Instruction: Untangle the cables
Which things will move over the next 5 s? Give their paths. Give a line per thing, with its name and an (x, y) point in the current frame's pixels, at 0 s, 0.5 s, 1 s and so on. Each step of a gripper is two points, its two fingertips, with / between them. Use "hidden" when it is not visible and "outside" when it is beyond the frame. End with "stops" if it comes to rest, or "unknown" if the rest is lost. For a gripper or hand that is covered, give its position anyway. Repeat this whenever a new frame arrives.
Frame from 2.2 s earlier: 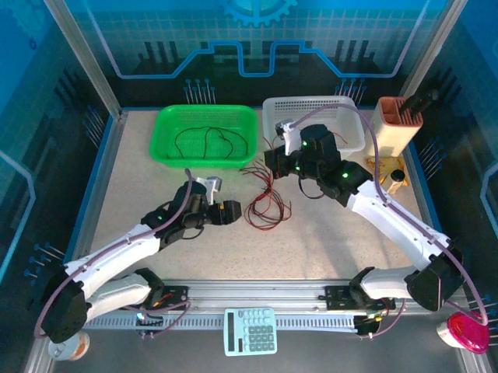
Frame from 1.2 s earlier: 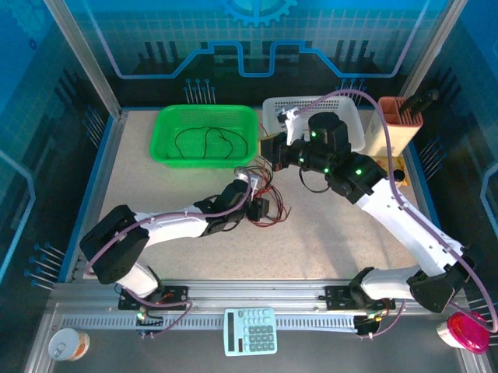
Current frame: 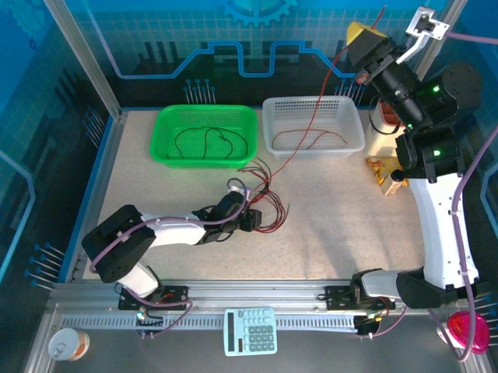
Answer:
red cable: (314, 113) (323, 76) (304, 87) (287, 122) (293, 128) (299, 131) stops
robot's left gripper: (248, 213)/(259, 215) (250, 199)/(268, 202) (247, 187)/(270, 190) (243, 185)/(267, 188) (242, 185)/(266, 188) (242, 184)/(266, 186) (240, 183)/(265, 184) (232, 190)/(258, 190) (228, 194)/(254, 194) stops
robot's right gripper: (351, 26)/(352, 26) outside outside (288, 86)/(289, 86) (310, 114)/(310, 114) (310, 119)/(328, 127) (308, 105)/(328, 113) (291, 192)/(304, 193) (288, 202)/(296, 203) (286, 201)/(293, 201) (288, 200)/(288, 200)

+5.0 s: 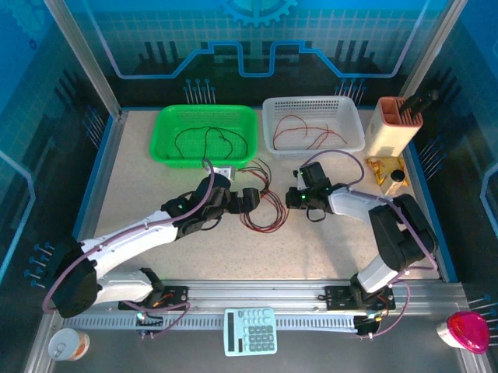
black cable: (264, 202) (263, 196) (265, 192) (265, 191) (268, 191) (273, 187) (274, 185) (275, 182) (260, 167) (241, 149) (219, 126)
red cable: (262, 201) (262, 200) (265, 200) (265, 200) (268, 202) (272, 202) stops
black cable: (264, 198) (264, 198) (267, 198) (268, 197) (271, 199) (275, 199) (277, 199) (280, 200) stops
red cable: (263, 204) (263, 203) (266, 203) (267, 203) (270, 205) (275, 205) (277, 205) stops
black cable: (262, 200) (262, 200) (265, 200) (265, 200) (268, 202) (273, 203) (275, 204) (277, 204) stops
robot's left gripper: (230, 194)/(255, 194) (237, 192)/(261, 196) (261, 171)/(275, 177) (272, 172)/(280, 176) (281, 173)/(281, 173) (282, 165)/(282, 165) (283, 157)/(283, 157) (285, 151)/(285, 151) (278, 126)/(278, 126) (258, 100)/(258, 100) (208, 71)/(209, 71)
robot's right gripper: (288, 200)/(288, 200) (284, 163)/(285, 163) (277, 155)/(277, 155) (275, 156)/(276, 156) (274, 156)/(277, 155) (290, 167)/(306, 166) (282, 198)/(298, 193) (266, 189)/(277, 187) (269, 195)/(278, 193) (271, 203)/(280, 202) (265, 198)/(282, 196)

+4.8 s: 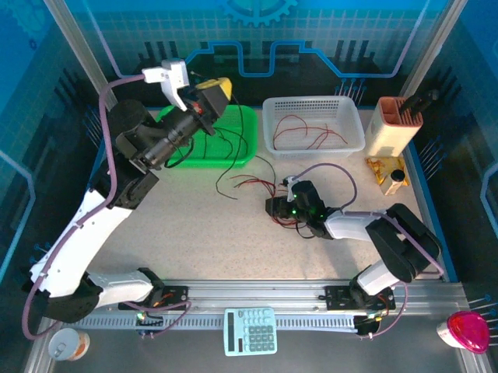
black cable: (230, 138) (207, 113) (202, 118) (203, 136) (204, 141) stops
robot's left gripper: (227, 81)/(227, 81) (198, 54)/(199, 54) (203, 60)/(203, 59) (208, 119)/(208, 119) (193, 134)/(210, 133) (190, 121)/(216, 118) (195, 153)/(217, 145) (198, 201)/(216, 185) (180, 197)/(197, 178) stops
robot's right gripper: (268, 203)/(282, 201) (266, 189)/(284, 186) (272, 191)/(291, 186) (273, 194)/(292, 190) (272, 194)/(292, 190) (275, 195)/(295, 192) (277, 192)/(298, 189) (261, 189)/(278, 184) (235, 192)/(250, 185) (235, 188)/(248, 182) (242, 187)/(243, 186)

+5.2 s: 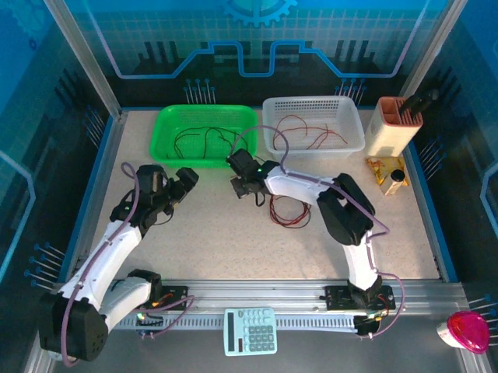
red cable: (278, 202) (272, 197) (251, 177) (253, 177) (256, 177) (259, 166) (271, 143) (306, 123) (319, 120) (313, 124) (308, 128)
black cable: (282, 199) (275, 197) (254, 183) (254, 184) (254, 185) (250, 190) (246, 195) stops
red cable: (280, 204) (275, 200) (253, 185) (253, 186) (252, 186) (250, 193) (249, 201) stops
black cable: (280, 206) (275, 202) (254, 188) (254, 189) (254, 190) (252, 196) (251, 204) stops
robot's left gripper: (177, 196)/(194, 177) (181, 192)/(198, 174) (217, 185)/(233, 179) (241, 166)/(255, 165) (251, 169)/(259, 169) (257, 178)/(261, 178) (249, 195)/(254, 195) (246, 197)/(254, 197) (243, 191)/(257, 191) (237, 185)/(258, 185) (230, 183)/(252, 182)
robot's right gripper: (244, 184)/(244, 184) (243, 168)/(243, 168) (255, 150)/(256, 150) (255, 154)/(256, 154) (260, 153)/(260, 153) (272, 138)/(273, 138) (311, 88)/(311, 88) (330, 72)/(330, 72) (330, 67)/(330, 68) (329, 40)/(329, 40) (304, 67)/(305, 67)

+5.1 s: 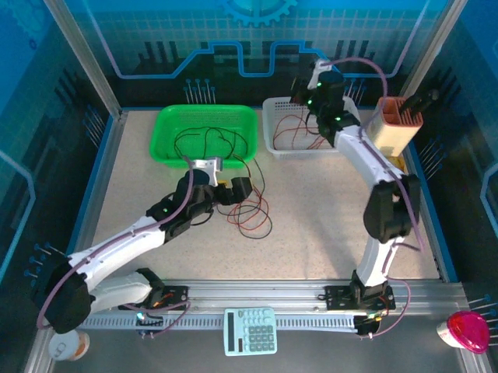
red cable: (307, 128) (312, 136) (318, 138) (321, 138) stops
black cable: (244, 195) (244, 195) (244, 195) (244, 195) (244, 195) (244, 195) (246, 197) (247, 199) (250, 201) (257, 202) (258, 202)
red cable: (249, 204) (249, 204) (249, 204) (249, 204) (249, 204) (249, 204) (252, 205) (255, 206) (258, 207) (264, 210) (267, 211)
black cable: (252, 207) (252, 207) (252, 207) (252, 207) (252, 207) (252, 207) (253, 208) (254, 208) (256, 210) (261, 213) (263, 214)
robot's left gripper: (228, 183)/(250, 181) (225, 182)/(247, 180) (224, 181)/(246, 180) (223, 181)/(246, 179) (210, 175)/(235, 168) (204, 182)/(229, 174) (205, 186)/(229, 177) (206, 187)/(230, 178) (209, 186)/(233, 178) (219, 176)/(241, 167) (233, 169)/(254, 158)
robot's right gripper: (297, 82)/(297, 82) (298, 107)/(299, 107) (306, 127)/(315, 130) (300, 107)/(317, 114) (271, 135)/(288, 137) (265, 182)/(278, 182) (261, 189)/(271, 190) (264, 191)/(264, 191) (270, 183)/(270, 183) (280, 184)/(280, 184) (276, 185)/(277, 185)

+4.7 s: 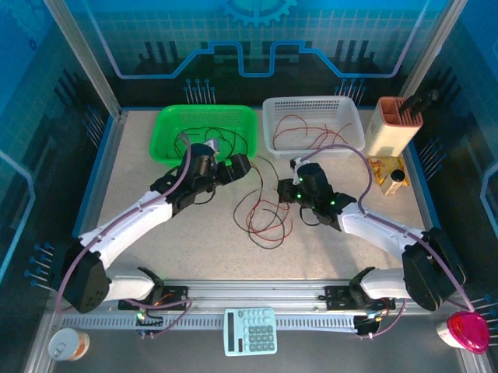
black cable: (259, 203) (258, 202) (256, 201) (254, 196) (259, 181) (265, 160) (255, 136) (232, 107) (209, 78) (199, 75) (189, 71)
robot's left gripper: (225, 172)/(247, 163) (236, 168)/(256, 157) (245, 158)/(254, 153) (253, 151)/(254, 151) (267, 125)/(268, 125) (255, 89)/(255, 89) (223, 48)/(224, 48) (191, 26)/(191, 25) (183, 8)/(183, 7) (181, 9)/(182, 8) (172, 0)/outside
robot's right gripper: (279, 184)/(280, 184) (273, 184)/(274, 184) (269, 185)/(269, 185) (263, 188)/(275, 184) (261, 190)/(273, 186) (269, 203)/(280, 201) (267, 208)/(280, 206) (270, 206)/(283, 204) (271, 208)/(285, 206) (275, 188)/(291, 186) (292, 184)/(310, 184)

